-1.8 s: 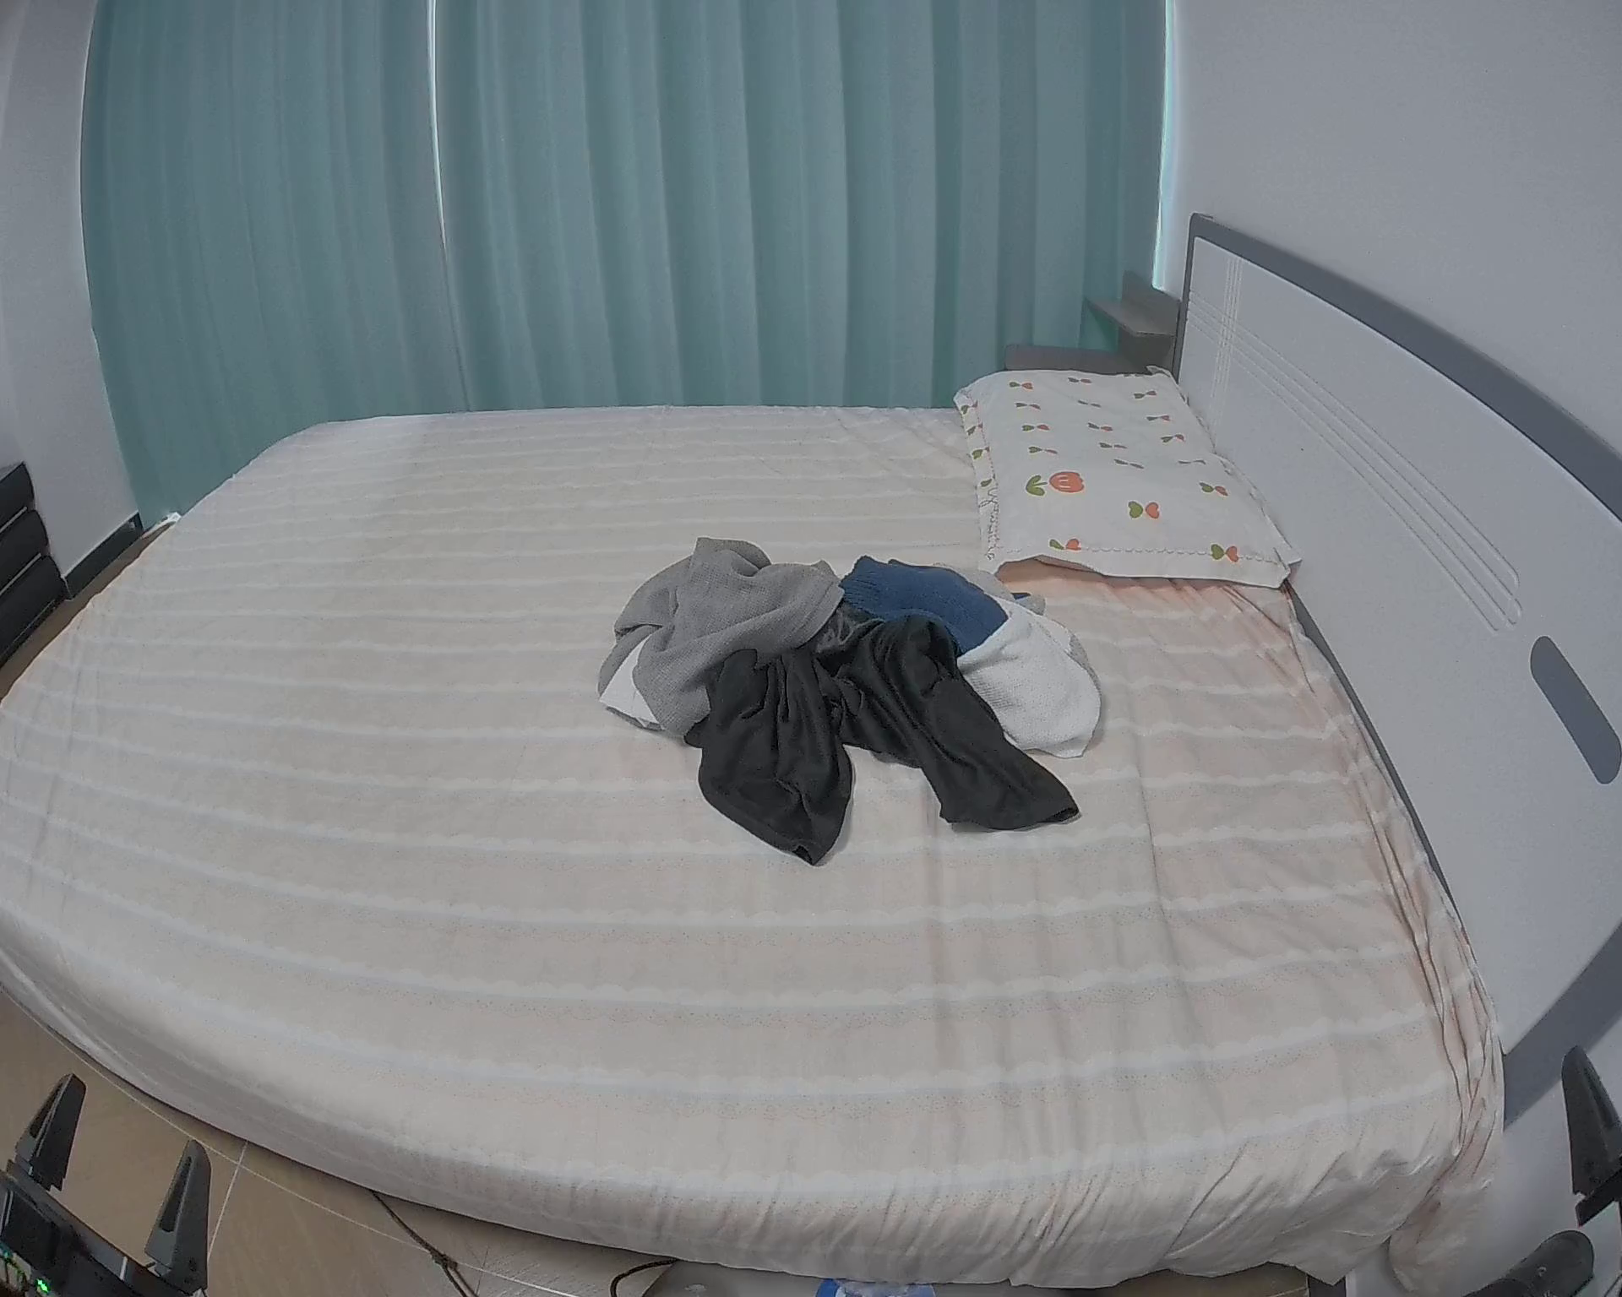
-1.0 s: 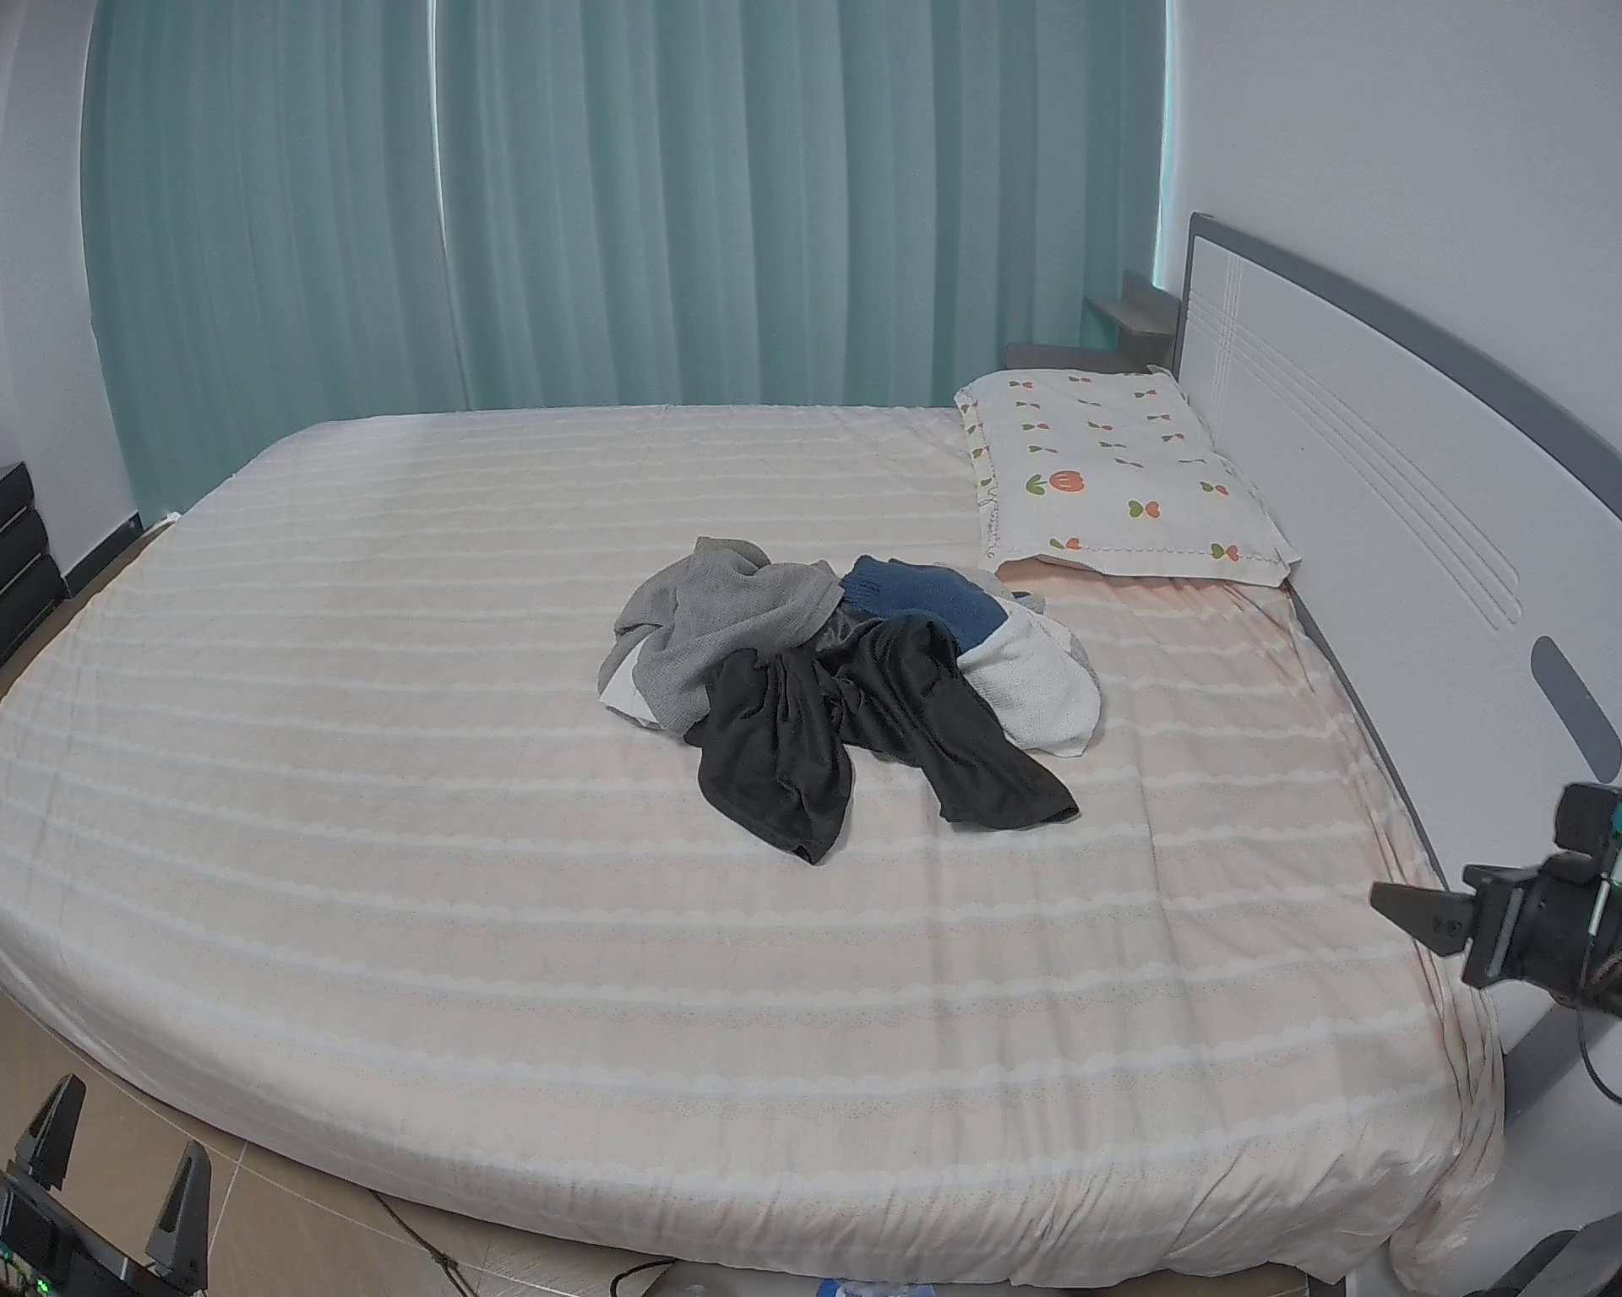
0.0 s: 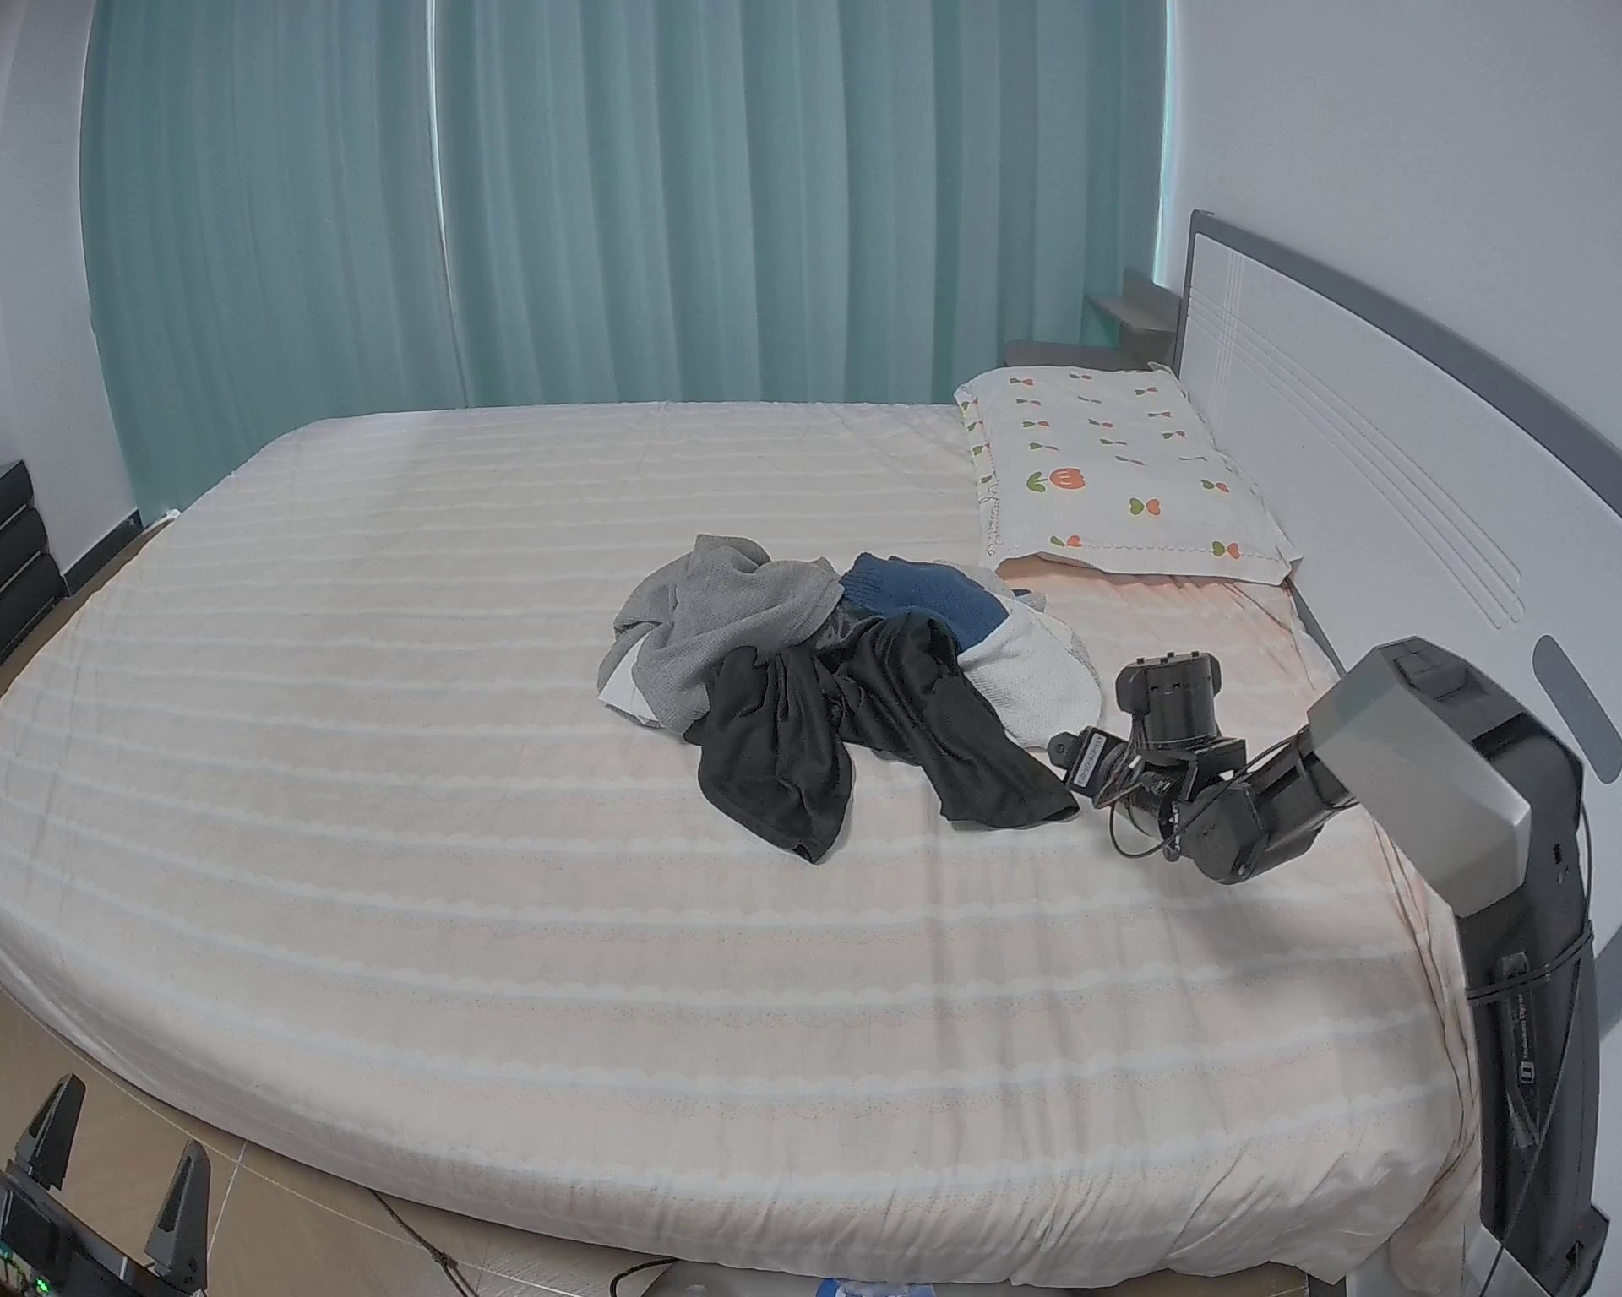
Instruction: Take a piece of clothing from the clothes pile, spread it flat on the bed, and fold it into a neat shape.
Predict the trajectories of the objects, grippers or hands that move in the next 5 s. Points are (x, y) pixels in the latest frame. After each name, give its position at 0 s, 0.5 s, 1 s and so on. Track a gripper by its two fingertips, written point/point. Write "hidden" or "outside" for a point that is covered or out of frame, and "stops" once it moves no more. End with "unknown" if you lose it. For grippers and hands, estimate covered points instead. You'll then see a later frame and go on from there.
black T-shirt: (857, 722) (857, 722) (857, 722) (867, 726) (905, 745) (943, 765) (978, 778) (1005, 789) (1019, 794) (1031, 789) (1043, 806)
robot's left gripper: (82, 1082)/(198, 1146) (82, 1082)/(198, 1146) (82, 1082)/(198, 1147) (82, 1082)/(198, 1147) (81, 1079)/(197, 1145) (20, 925)/(117, 991) (263, 878)/(389, 935) (532, 869)/(675, 916) (700, 873)/(846, 900) (747, 850)/(885, 865) (746, 870)/(876, 874)
robot's right gripper: (1058, 739)/(1147, 778) (1001, 768)/(1091, 802) (986, 763)/(1064, 794) (1043, 805)/(1048, 807) (1064, 818)/(1069, 820) (1149, 693)/(1154, 697) (1206, 640)/(1210, 645) (1235, 550)/(1239, 556) (1198, 564)/(1202, 569) (1234, 497)/(1237, 503) (1249, 465)/(1252, 472)

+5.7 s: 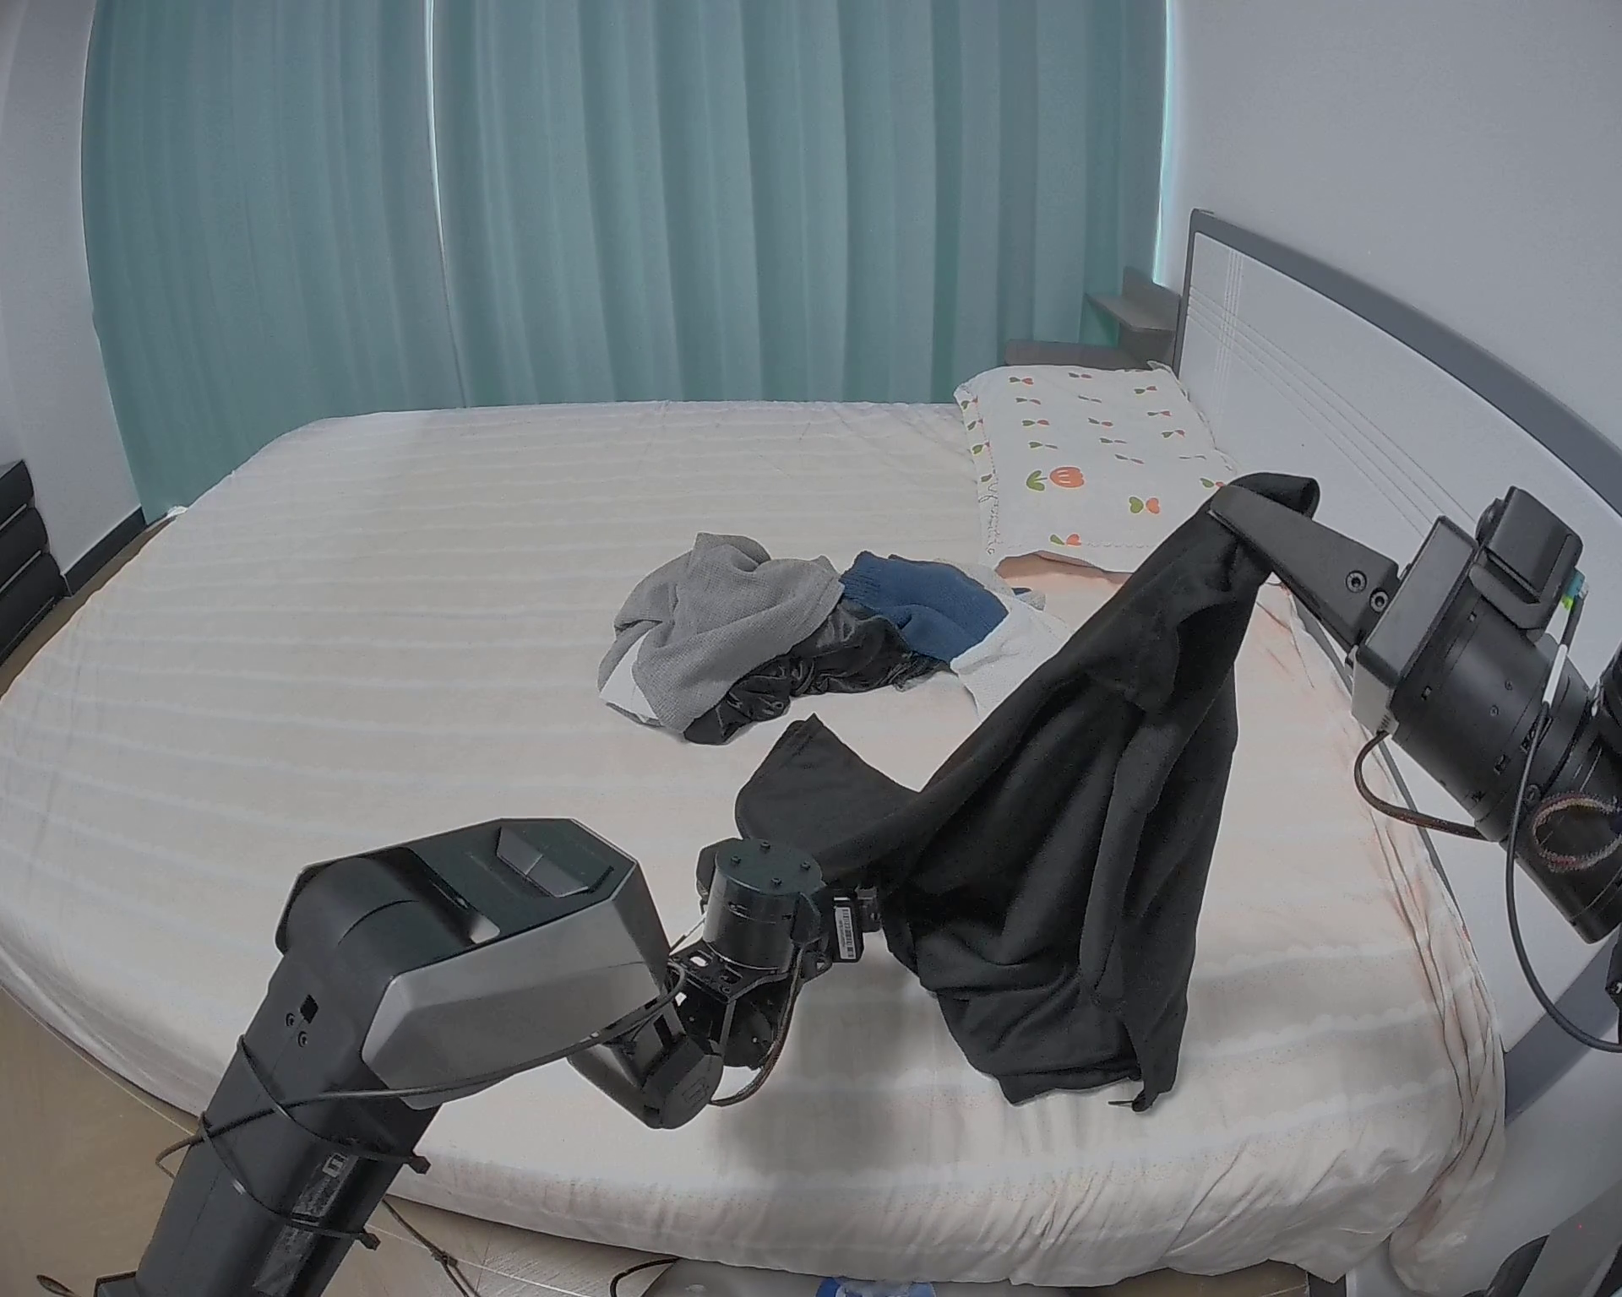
black T-shirt: (1059, 831) (1026, 800) (992, 768) (958, 737) (943, 796) (928, 855) (912, 915) (912, 894) (912, 877) (907, 879) (897, 874)
robot's left gripper: (751, 875)/(861, 872) (777, 867)/(783, 866) (695, 706)/(703, 705) (583, 560)/(591, 556) (593, 847)/(599, 843) (583, 889)/(590, 885) (561, 857)/(567, 852) (538, 824)/(544, 819) (517, 796)/(522, 791) (511, 790)/(517, 785) (499, 781)/(504, 776)
robot's right gripper: (1238, 482)/(1240, 489) (1227, 507)/(1230, 513) (1231, 458)/(1234, 464) (1271, 260)/(1273, 268) (1175, 660)/(1180, 664) (1154, 718)/(1159, 722) (1153, 716)/(1158, 720) (1166, 667)/(1171, 671) (1176, 611)/(1180, 615) (1174, 609)/(1179, 614) (1181, 587)/(1185, 591)

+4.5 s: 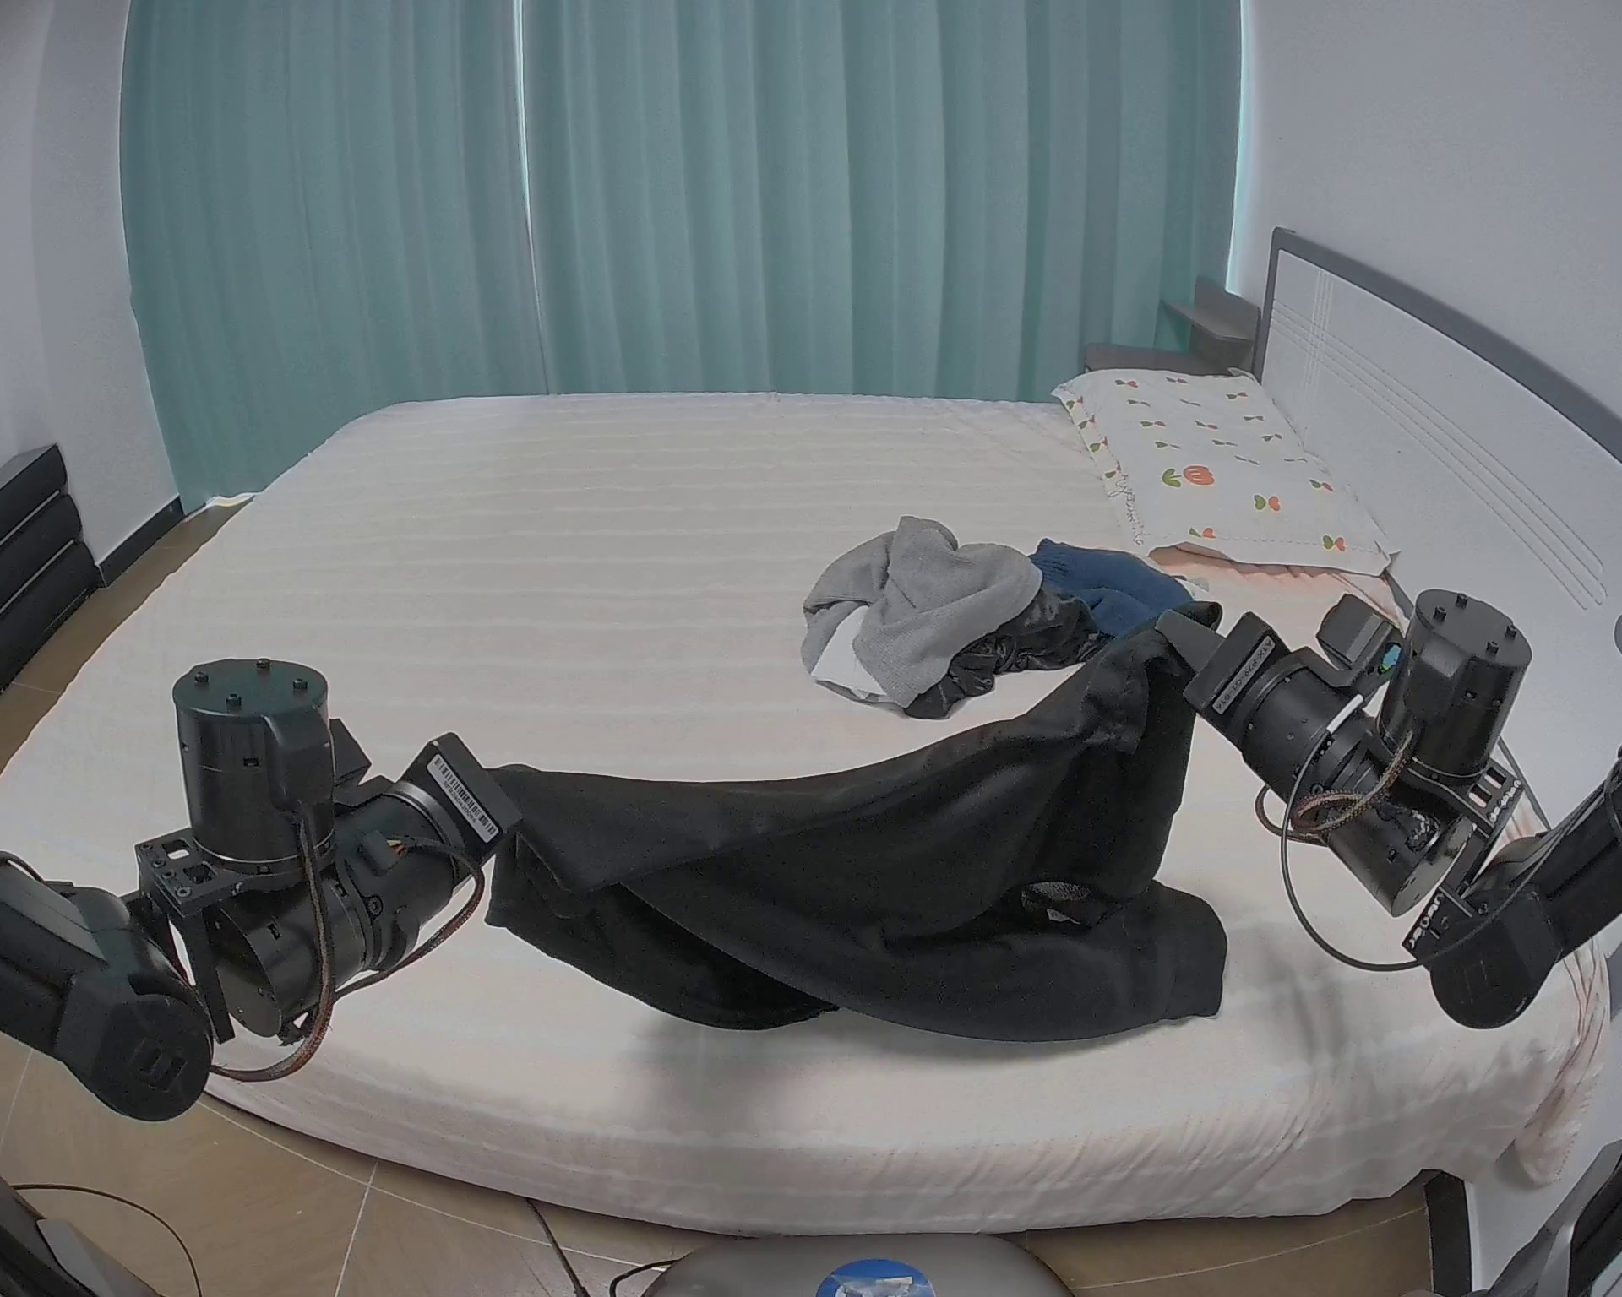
black T-shirt: (907, 879) (897, 874) (890, 866) (890, 868) (893, 882) (907, 889) (903, 813) (959, 703) (941, 740) (910, 843) (902, 934)
robot's left gripper: (511, 790)/(517, 785) (499, 781)/(504, 776) (489, 772)/(495, 766) (489, 773)/(495, 767) (500, 784)/(505, 779) (522, 834)/(528, 830) (453, 745)/(459, 740) (460, 581)/(466, 574) (532, 615)/(538, 610) (592, 675)/(598, 670) (607, 786)/(645, 752)
robot's right gripper: (1174, 609)/(1179, 614) (1181, 587)/(1185, 591) (1181, 581)/(1185, 586) (1183, 567)/(1187, 572) (1198, 628)/(1203, 632) (1262, 646)/(1266, 649) (1425, 490)/(1427, 496) (1437, 189)/(1440, 197) (1248, 292)/(1253, 297) (1149, 432)/(1154, 435) (1086, 582)/(1100, 588)

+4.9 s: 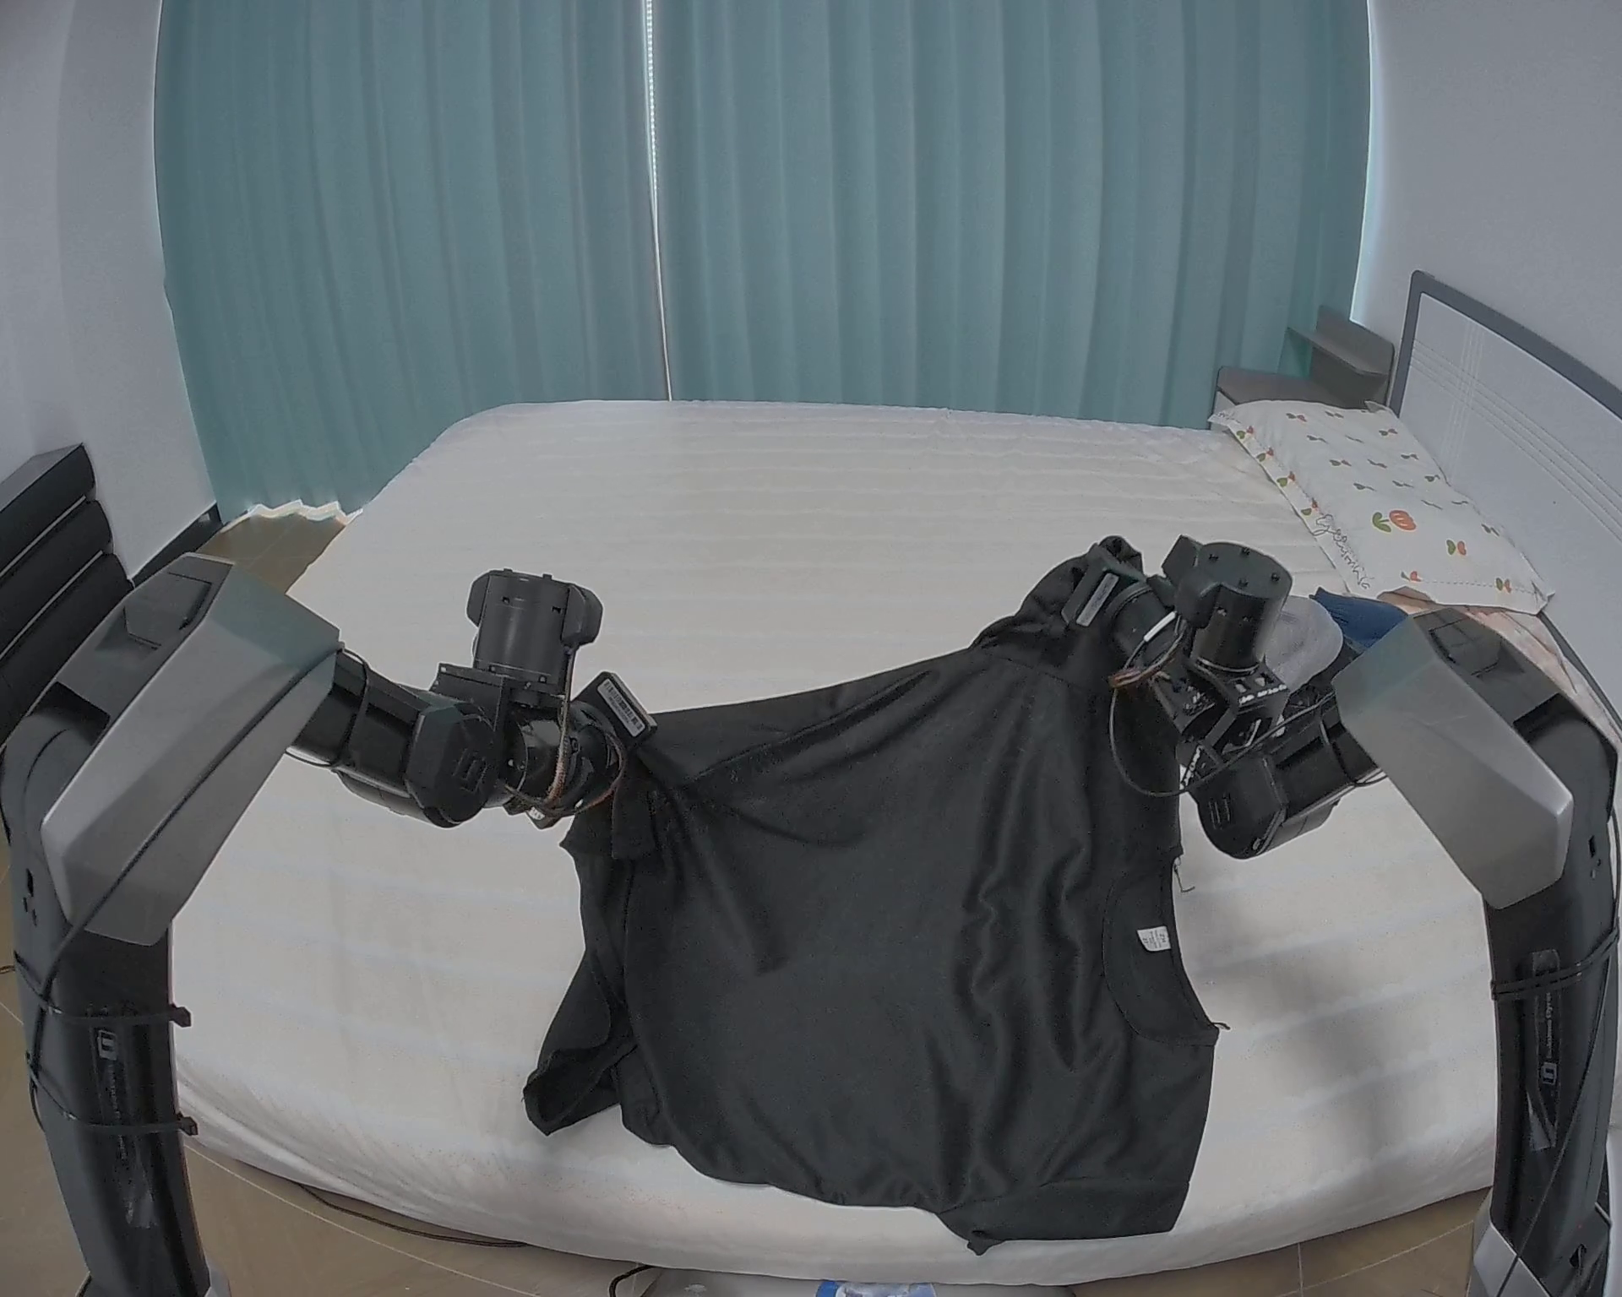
black T-shirt: (902, 930) (898, 950) (894, 971) (892, 983) (892, 983) (889, 981) (872, 970) stops
robot's left gripper: (615, 762)/(627, 751) (579, 846)/(663, 776) (565, 841)/(655, 776) (624, 862)/(718, 807) (677, 844)/(695, 833) (627, 772)/(631, 769) (560, 708)/(563, 704) (503, 773)/(573, 703) (493, 831)/(574, 757) (480, 895)/(565, 810) (476, 917)/(558, 829)
robot's right gripper: (1099, 554)/(1105, 557) (1072, 658)/(1157, 694) (1119, 746)/(1191, 803) (1187, 780)/(1238, 859) (1186, 800)/(1237, 877) (1186, 803)/(1236, 879) (1184, 798)/(1233, 873) (1164, 811)/(1224, 874) (1122, 787)/(1187, 840) (1101, 778)/(1162, 821) (1129, 743)/(1133, 746)

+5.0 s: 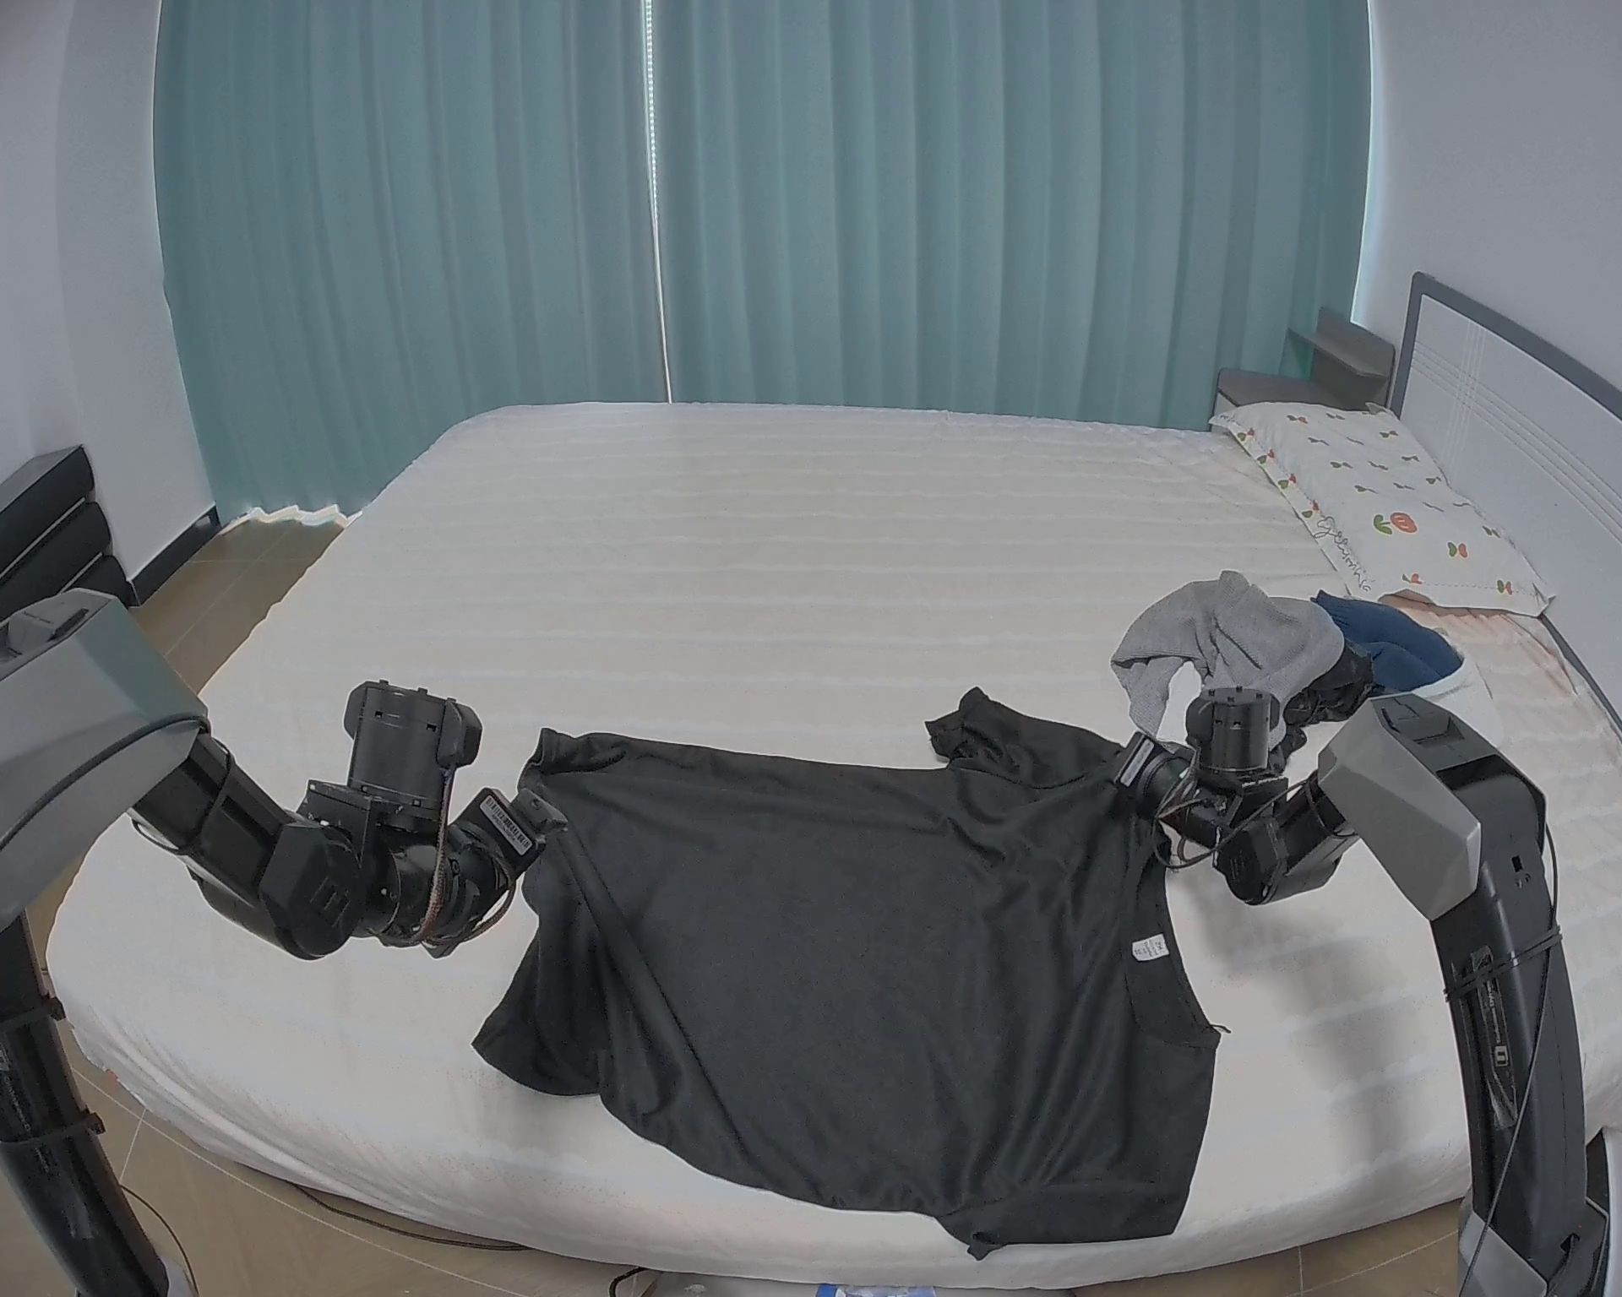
black T-shirt: (867, 965) (867, 945) (867, 947) (867, 940) (861, 887) (858, 881) (852, 888) (846, 894) (843, 891) (839, 886) (834, 877)
robot's left gripper: (476, 917)/(558, 829) (472, 967)/(557, 888) (461, 997)/(550, 924) (453, 1013)/(544, 940) (468, 1013)/(557, 945) (487, 994)/(564, 933) (478, 1027)/(483, 1024) (422, 1067)/(428, 1065) (414, 1032)/(419, 1029) (415, 1010)/(421, 1006) (414, 987)/(420, 983)
robot's right gripper: (1129, 743)/(1133, 746) (1136, 668)/(1164, 688) (1129, 744)/(1194, 788) (1168, 866)/(1236, 912) (1189, 986)/(1251, 1034) (1178, 996)/(1241, 1042) (1149, 1019)/(1215, 1062) (1141, 1008)/(1209, 1050) (1122, 978)/(1192, 1018) (1146, 953)/(1161, 962) (1132, 874)/(1136, 877)

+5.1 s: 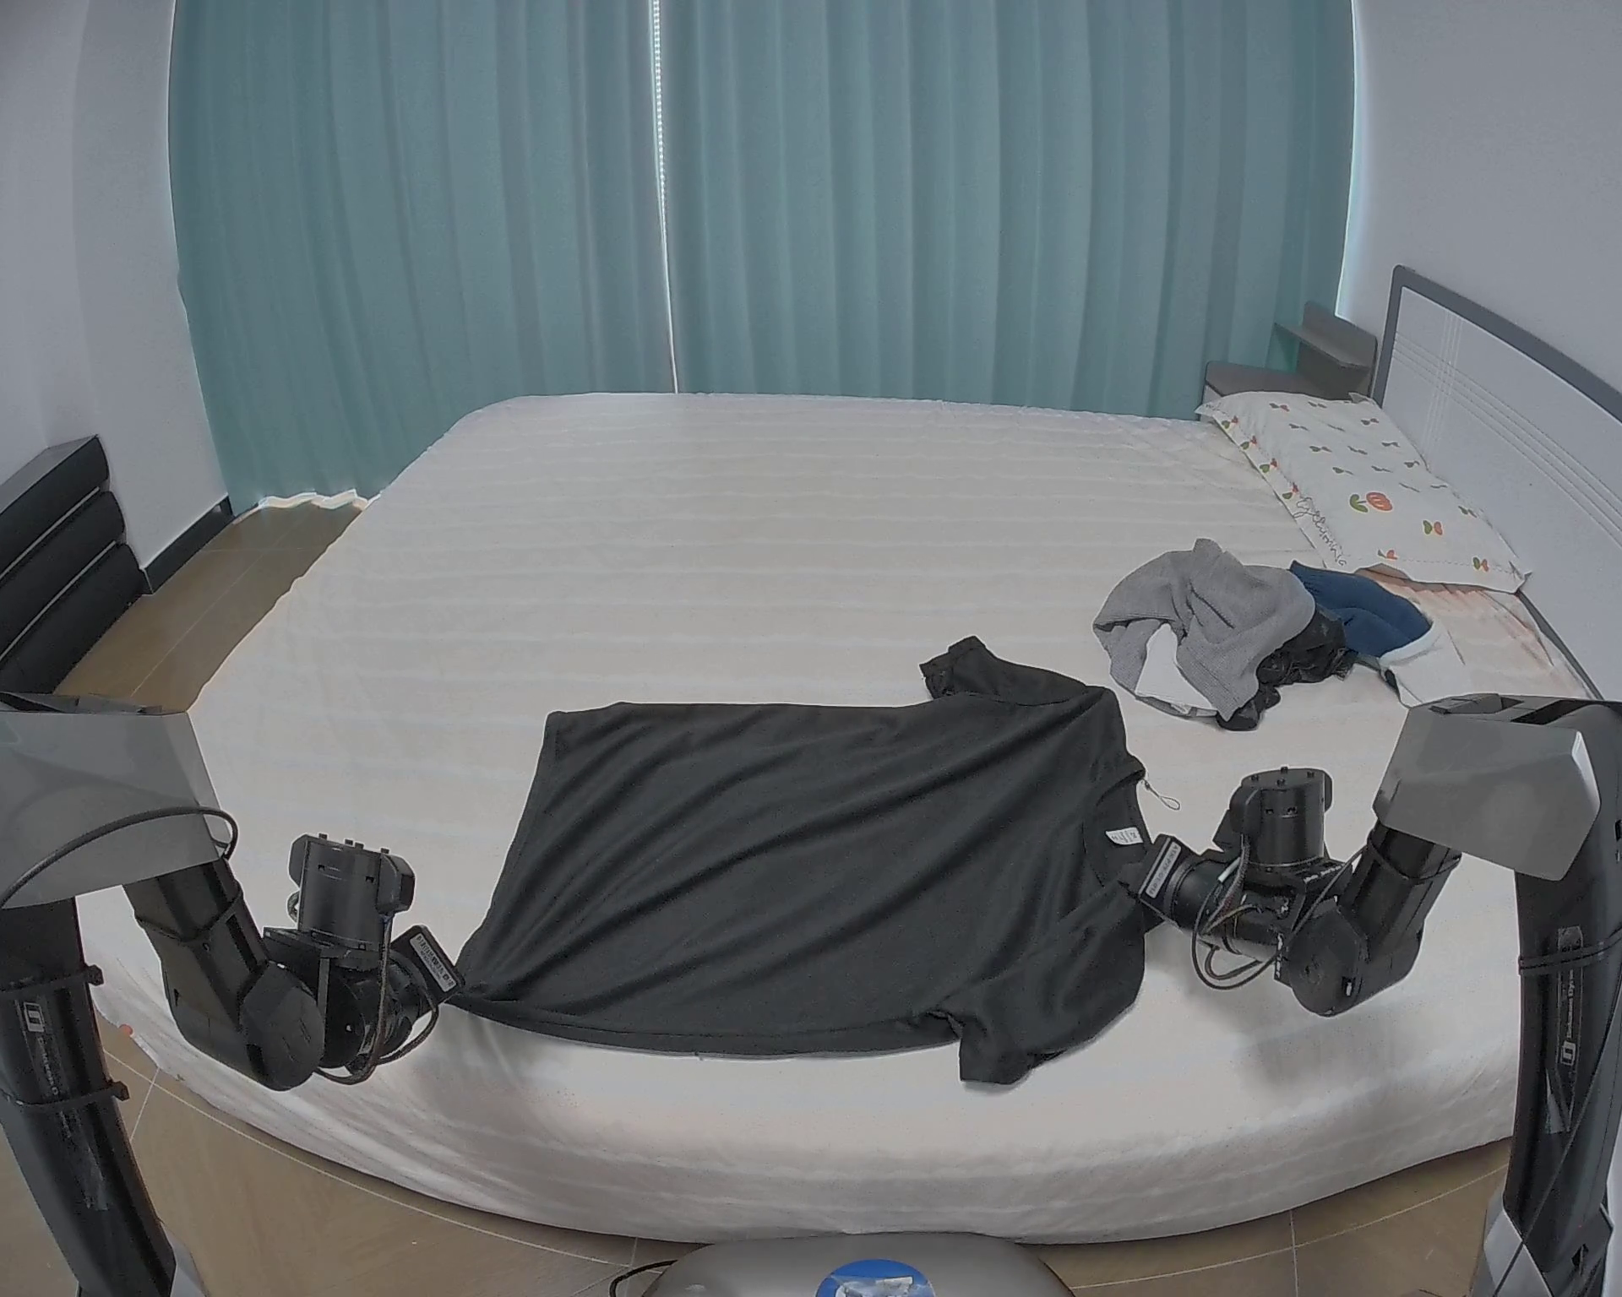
black T-shirt: (831, 871) (824, 861) (829, 864) (829, 864) (829, 864) (831, 866) (841, 895) (836, 926) (834, 940) stops
robot's left gripper: (414, 984)/(419, 981) (416, 986)/(421, 982) (416, 988)/(421, 984) (417, 989)/(422, 985) (417, 989)/(422, 986) (417, 996)/(422, 992) (406, 1048)/(411, 1046) (395, 1103)/(402, 1102) (365, 1126)/(449, 1118) (357, 1099)/(465, 1081) (354, 1073)/(459, 1046)
robot's right gripper: (1126, 857)/(1130, 860) (1083, 810)/(1138, 852) (1119, 870)/(1185, 917) (1059, 987)/(1136, 1013) (1037, 985)/(1111, 1009) (1112, 1018)/(1117, 1019) (1204, 1061)/(1209, 1062) (1237, 1149)/(1241, 1149) (1197, 1170)/(1247, 1161) (1161, 1080)/(1245, 1074) (1194, 1098)/(1199, 1097)

